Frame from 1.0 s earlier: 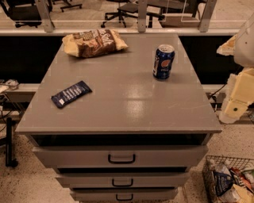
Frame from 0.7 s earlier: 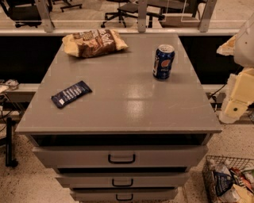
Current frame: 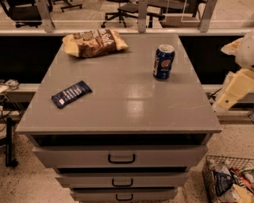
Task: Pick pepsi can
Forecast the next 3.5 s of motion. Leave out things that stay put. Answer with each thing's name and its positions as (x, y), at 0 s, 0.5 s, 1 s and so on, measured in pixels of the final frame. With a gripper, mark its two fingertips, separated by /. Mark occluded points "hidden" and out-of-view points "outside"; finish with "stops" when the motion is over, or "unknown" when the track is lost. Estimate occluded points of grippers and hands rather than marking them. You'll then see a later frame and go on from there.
blue pepsi can: (164, 62) (164, 62) (164, 62) (164, 62) (164, 62) (164, 60) (166, 56) (167, 51)
robot gripper: (216, 108)/(222, 50) (202, 92)/(215, 44) (187, 80)/(204, 43) (171, 75)/(188, 43) (158, 73)/(174, 45) (153, 68)/(166, 47) (155, 58)/(162, 47) (156, 53)/(163, 42)

